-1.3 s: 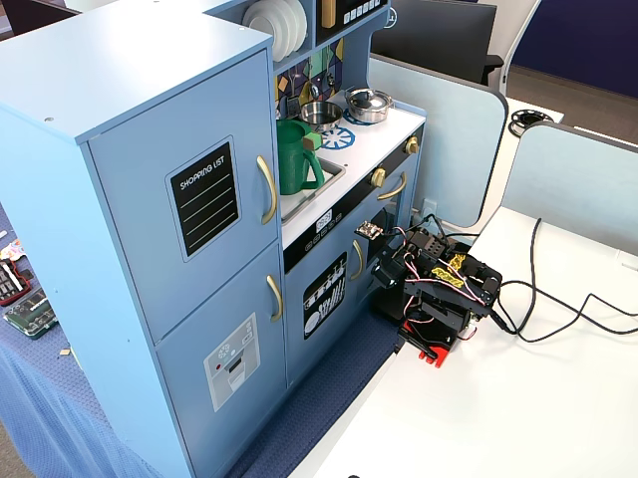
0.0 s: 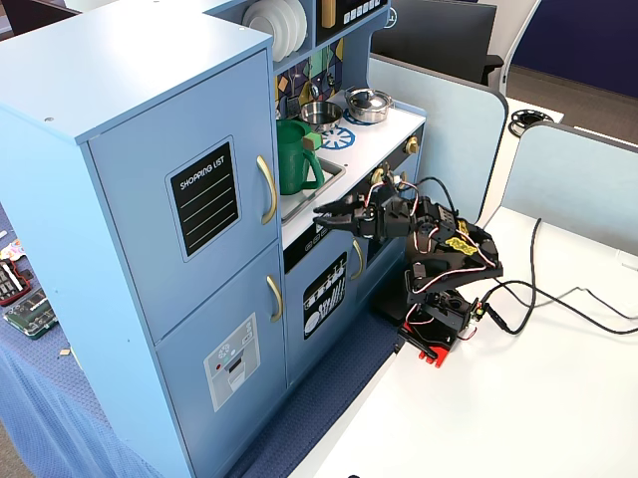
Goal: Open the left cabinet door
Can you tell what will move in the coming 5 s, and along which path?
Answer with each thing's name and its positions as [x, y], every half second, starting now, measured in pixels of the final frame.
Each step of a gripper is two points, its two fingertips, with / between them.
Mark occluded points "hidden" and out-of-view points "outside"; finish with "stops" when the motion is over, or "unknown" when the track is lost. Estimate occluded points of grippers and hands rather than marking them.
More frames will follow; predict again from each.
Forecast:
blue cabinet door with shopping list: [198, 191] [198, 191] [198, 191] [205, 195] [215, 201] [220, 206] [221, 207] [225, 213] [234, 226] [236, 232] [236, 232]
gripper: [314, 213]/[314, 214] [293, 198]/[293, 199] [282, 189]/[281, 195] [271, 203]/[271, 210] [285, 230]/[289, 240] [321, 217]/[325, 227] [329, 188]/[328, 196] [306, 203]/[305, 212] [320, 235]/[328, 246] [308, 217]/[305, 223] [359, 260]/[358, 260]

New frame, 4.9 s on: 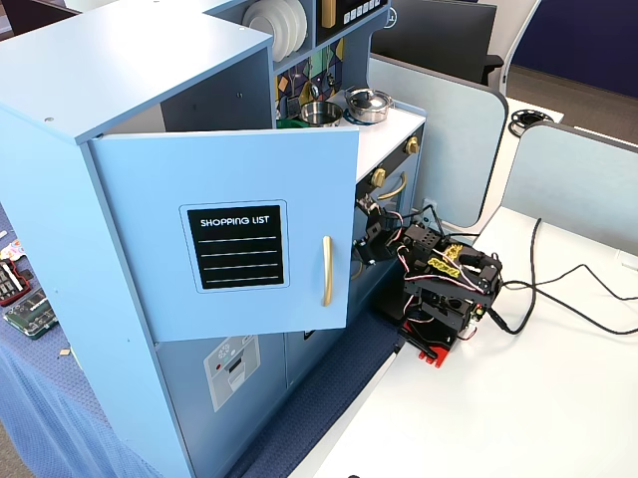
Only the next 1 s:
gripper: [350, 249]/[350, 249] [382, 282]/[382, 282] [383, 282]/[383, 282]

